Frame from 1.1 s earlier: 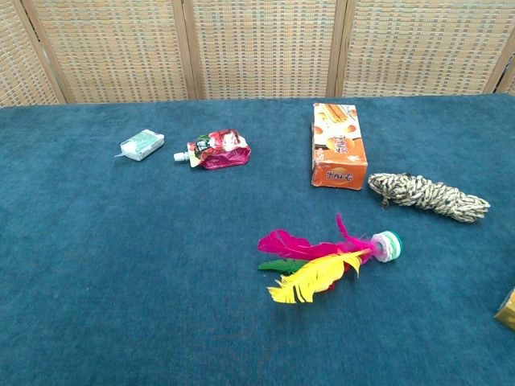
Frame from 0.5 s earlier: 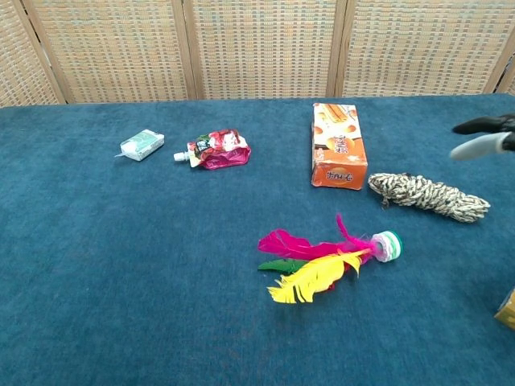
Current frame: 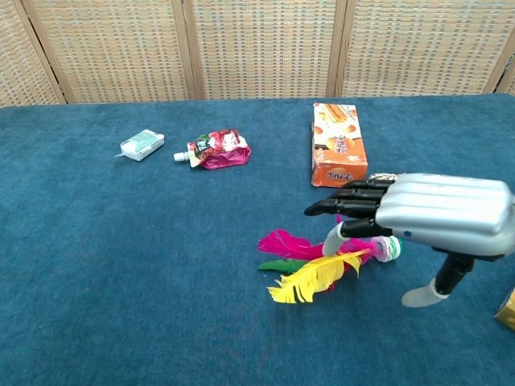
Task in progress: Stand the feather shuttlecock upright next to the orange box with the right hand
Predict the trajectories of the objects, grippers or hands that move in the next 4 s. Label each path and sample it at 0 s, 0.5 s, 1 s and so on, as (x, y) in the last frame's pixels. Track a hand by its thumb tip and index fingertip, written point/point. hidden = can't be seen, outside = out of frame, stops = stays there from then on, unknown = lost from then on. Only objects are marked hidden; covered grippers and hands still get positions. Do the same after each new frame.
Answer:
colorful feather shuttlecock: (326, 261) (326, 261) (326, 261) (319, 255) (305, 213) (322, 178) (350, 171) (372, 183) (385, 189)
right robot hand: (405, 301)/(327, 253) (361, 298)/(305, 262) (332, 272)/(310, 264) (320, 257)/(313, 257) (311, 205)/(305, 201) (338, 176)/(332, 165) (376, 175)/(365, 151) (402, 187)/(377, 134) (418, 195)/(381, 121)

